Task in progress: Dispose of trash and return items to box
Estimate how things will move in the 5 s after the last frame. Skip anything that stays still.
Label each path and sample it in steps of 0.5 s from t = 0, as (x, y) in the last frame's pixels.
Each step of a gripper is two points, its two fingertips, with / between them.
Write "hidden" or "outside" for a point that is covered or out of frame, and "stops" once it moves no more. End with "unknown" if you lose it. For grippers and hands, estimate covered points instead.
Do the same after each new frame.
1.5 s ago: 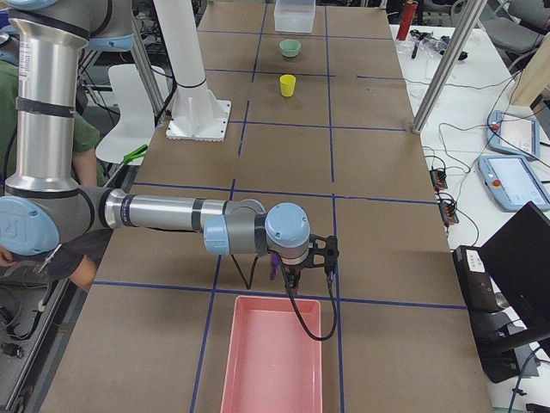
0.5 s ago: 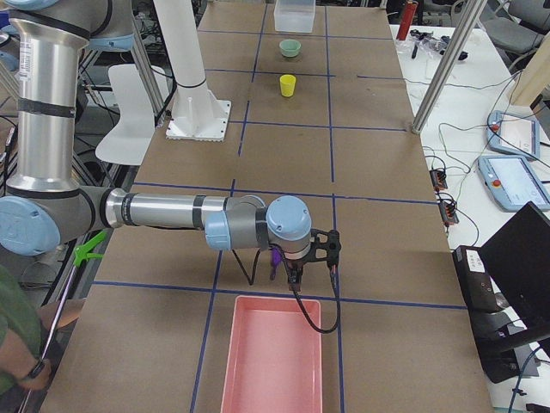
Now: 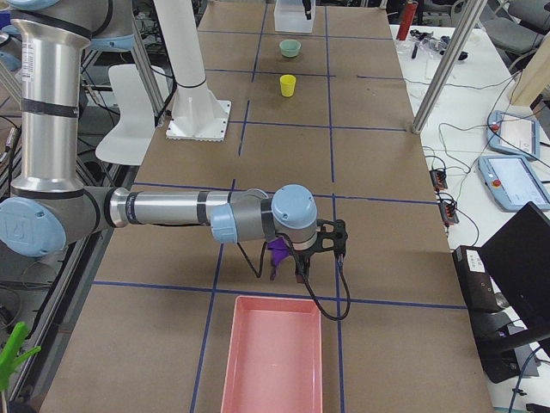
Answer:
yellow cup: (288, 85) (288, 85) (288, 85) (288, 85) (288, 85) (291, 80) (302, 64) (312, 49) (321, 32) (325, 13) hidden
robot's left gripper: (306, 13)/(307, 17) (296, 57)/(299, 64) (292, 69)/(294, 76) (287, 70)/(289, 79) (283, 74)/(285, 82) (286, 77)/(286, 77) (298, 57)/(298, 57) (309, 42)/(309, 43) (319, 24)/(319, 24) (324, 1)/(324, 1) outside
robot's right gripper: (306, 245)/(305, 276) (307, 244)/(305, 275) (310, 227)/(306, 258) (311, 221)/(306, 251) (311, 215)/(306, 244) (309, 209)/(305, 237) (304, 201)/(302, 226) (293, 197)/(292, 218) (286, 208)/(286, 226) (286, 215)/(286, 225) (292, 213)/(292, 213)

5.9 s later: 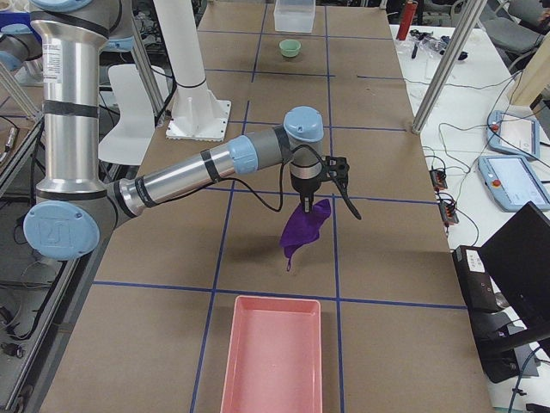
purple cloth: (304, 227) (304, 241) (304, 255) (303, 271) (297, 292) (292, 314) (288, 335) (289, 349) (288, 347) stops
robot's left gripper: outside outside outside (294, 4)/(294, 4) outside/(298, 3) outside outside/(316, 2) (307, 19)/(307, 24) (298, 29)/(297, 34) (292, 34)/(291, 40) (289, 38)/(289, 43)
robot's right gripper: (308, 211)/(308, 212) (313, 215)/(313, 216) (314, 223)/(314, 224) (310, 249)/(310, 250) (306, 263)/(306, 264) (298, 297)/(298, 298) (287, 329)/(287, 330) (290, 331)/(290, 350) (305, 306)/(306, 347) (310, 272)/(308, 311) (316, 231)/(312, 266)

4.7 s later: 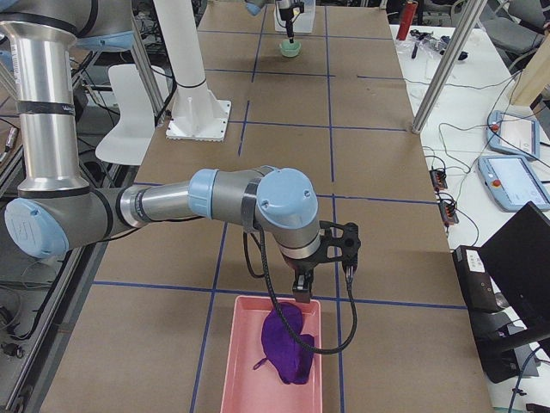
light green bowl: (290, 48) (289, 49) (289, 49) (289, 43) (290, 32) (296, 14) (301, 1) hidden hidden (297, 9) (297, 9)
robot's left gripper: (291, 36)/(290, 41) (289, 39)/(289, 44) (288, 43)/(288, 44) (284, 42)/(284, 42) (289, 26)/(289, 26) (301, 0)/(301, 0) outside outside outside outside outside
robot's right gripper: (312, 256)/(308, 294) (317, 223)/(313, 257) (315, 213)/(314, 245) (314, 210)/(313, 241) (312, 214)/(311, 245) (303, 234)/(302, 264) (296, 245)/(295, 276) (295, 247)/(293, 278) (295, 248)/(293, 278) stops

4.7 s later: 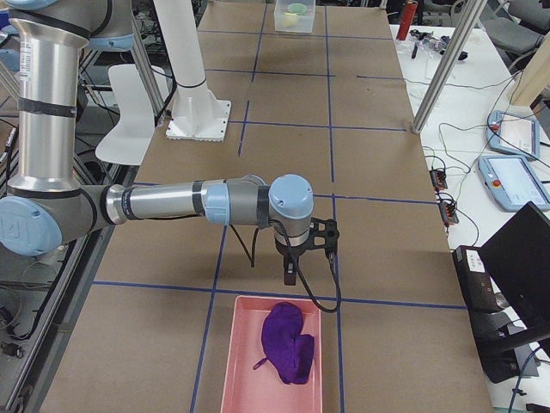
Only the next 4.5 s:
robot's right gripper: (293, 249)/(291, 280) (291, 250)/(289, 281) (291, 253)/(289, 284) (295, 267)/(293, 298) (295, 264)/(293, 295) (295, 259)/(291, 289) stops

